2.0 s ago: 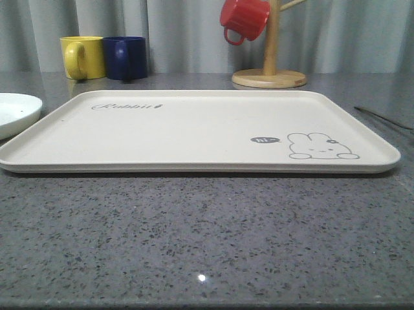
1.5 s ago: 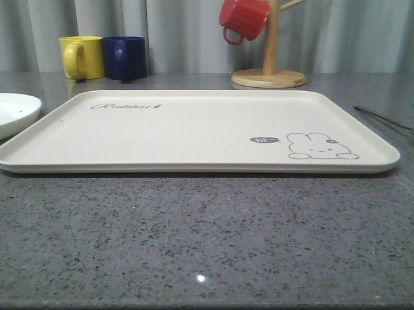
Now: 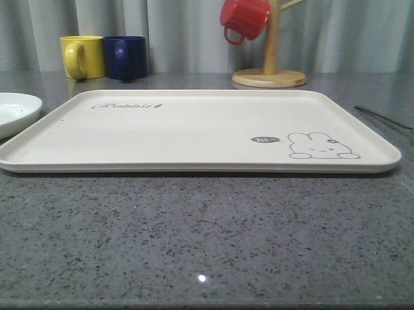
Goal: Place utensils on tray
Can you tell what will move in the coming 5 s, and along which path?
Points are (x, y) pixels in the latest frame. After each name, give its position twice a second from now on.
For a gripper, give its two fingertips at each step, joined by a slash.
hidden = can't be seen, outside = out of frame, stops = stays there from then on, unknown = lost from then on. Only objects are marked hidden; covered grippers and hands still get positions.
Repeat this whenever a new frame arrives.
white plate: (14, 114) (14, 114) (17, 92) (71, 38) (115, 106) (118, 123) stops
robot's left gripper: outside outside outside outside (25, 44)/(27, 43) (6, 26)/(22, 23) outside outside outside outside outside

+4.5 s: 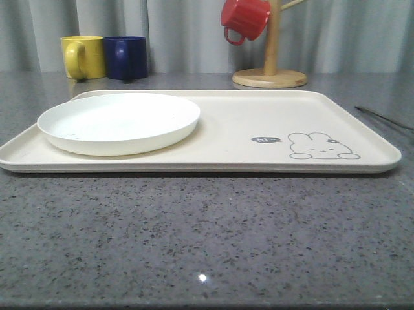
metal fork: (390, 119) (390, 119) (390, 119) (387, 114) (325, 75) (267, 114) (234, 132) stops
robot's right gripper: outside outside (383, 108)/outside (392, 117)/(395, 118) (314, 63)/(317, 63) (250, 96)/(253, 97) (222, 117)/(225, 118) (210, 108)/(243, 118) (289, 7)/(327, 11) outside outside

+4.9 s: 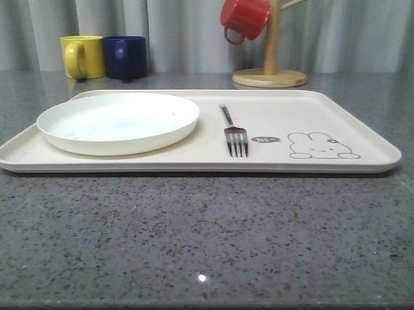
pair of metal chopsticks: hidden hidden hidden hidden (373, 74) (321, 104) (279, 128) stops
robot's right gripper: outside outside outside outside (356, 65)/(367, 67) (273, 103)/(284, 106) (264, 111)/(292, 117) (333, 54)/(365, 54) outside outside outside

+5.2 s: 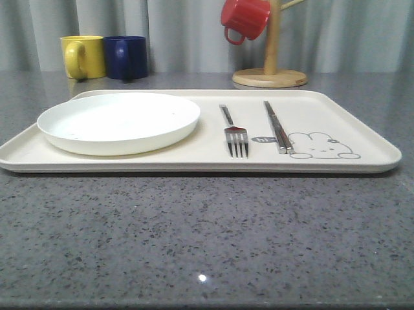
metal spoon: hidden hidden (380, 82) (354, 93) (333, 119) (324, 126) stops
robot's right gripper: outside outside (409, 70)/(413, 70) (315, 82)/(319, 83) (307, 106)/(311, 107) (296, 94)/(322, 100) (345, 11)/(345, 11) outside outside outside outside

